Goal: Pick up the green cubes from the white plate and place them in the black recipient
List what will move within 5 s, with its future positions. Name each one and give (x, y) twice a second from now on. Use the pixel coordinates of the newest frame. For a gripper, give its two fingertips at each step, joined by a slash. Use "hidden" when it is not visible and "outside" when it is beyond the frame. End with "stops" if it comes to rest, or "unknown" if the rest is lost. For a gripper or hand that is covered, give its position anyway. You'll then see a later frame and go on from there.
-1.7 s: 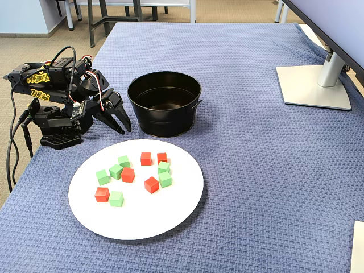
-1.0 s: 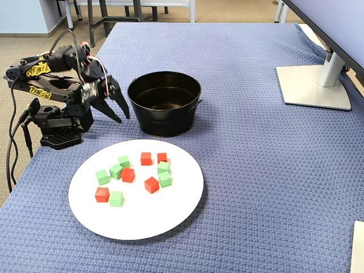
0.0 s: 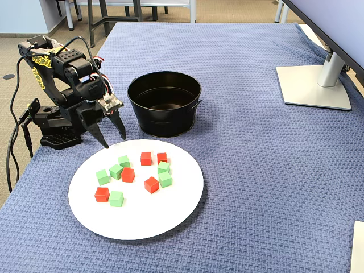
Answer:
green cube: (123, 162) (123, 162) (123, 162) (123, 162) (123, 151) (126, 111) (144, 112) (163, 113) stops
gripper: (110, 150)/(118, 145) (116, 160)/(129, 154) (117, 165)/(128, 161) (120, 169)/(129, 165) (121, 164)/(123, 164) (124, 102)/(126, 101) (149, 90)/(154, 87) (135, 92)/(148, 84) (112, 135)/(122, 128) (114, 163)/(126, 155) (112, 176)/(123, 168)

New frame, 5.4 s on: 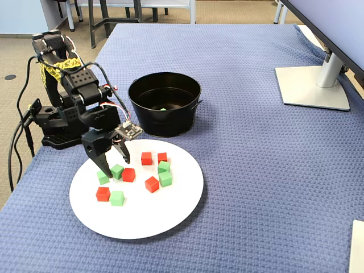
green cube: (116, 171) (116, 171) (117, 175) (132, 132) (148, 89) (158, 96) (161, 104) stops
gripper: (113, 180)/(124, 171) (112, 182)/(123, 174) (116, 182)/(118, 180) (122, 124)/(124, 123) (147, 86)/(148, 85) (144, 94)/(160, 82) (108, 148)/(125, 142) (92, 158)/(105, 149) (89, 172)/(102, 163) (93, 179)/(106, 171) (94, 182)/(106, 175)

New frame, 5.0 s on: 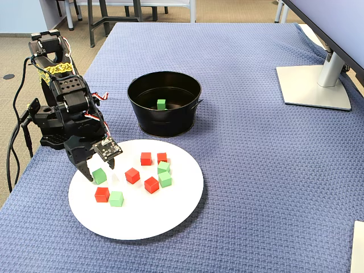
green cube: (99, 176) (98, 178) (111, 145) (135, 99) (153, 81) hidden hidden hidden hidden hidden hidden
gripper: (94, 182)/(106, 175) (95, 184)/(97, 183) (107, 157)/(109, 156) (134, 99)/(136, 97) (159, 86)/(170, 78) (135, 114)/(136, 114) (112, 165)/(112, 165) (98, 196)/(121, 185) (100, 199)/(132, 188) (106, 189)/(135, 185) (107, 189)/(134, 184)

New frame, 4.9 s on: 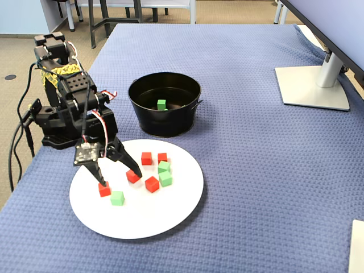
green cube: (116, 198) (116, 198) (116, 198) (116, 198) (116, 198) (116, 198) (114, 190) (132, 140) hidden hidden hidden
gripper: (107, 188)/(133, 184) (108, 188)/(135, 181) (106, 198)/(132, 194) (106, 205)/(127, 203) (105, 206)/(122, 204) (106, 205)/(117, 204) (106, 204)/(109, 203) (125, 148)/(127, 147) (156, 86)/(158, 85) (157, 88)/(172, 78) (147, 142)/(164, 138)

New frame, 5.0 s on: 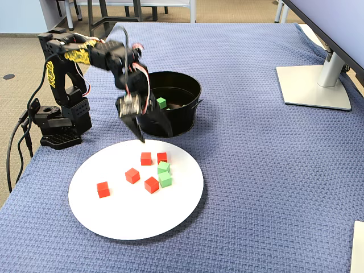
green cube: (163, 168) (163, 168) (163, 168) (163, 168) (164, 159) (167, 136) (170, 112) (171, 101) (169, 106) stops
gripper: (147, 142)/(164, 138) (150, 160)/(163, 160) (152, 167)/(167, 169) (156, 172)/(170, 174) (160, 168)/(171, 170) (161, 166)/(163, 166) (156, 131)/(158, 131) (169, 80)/(171, 78) (162, 97)/(180, 88) (136, 163)/(160, 155) (148, 161)/(170, 154)

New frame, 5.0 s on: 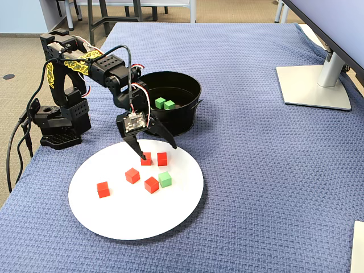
green cube: (165, 179) (165, 179) (165, 179) (165, 179) (165, 179) (165, 179) (163, 180) (162, 181) (150, 145) (145, 86) (170, 98)
gripper: (148, 161)/(170, 154) (151, 169)/(171, 165) (159, 176)/(178, 171) (155, 182)/(173, 174) (156, 184)/(173, 176) (157, 186)/(172, 179) (159, 187)/(164, 184) (160, 186)/(162, 185) (149, 153)/(151, 152) (146, 90)/(148, 89) (158, 76)/(164, 70)

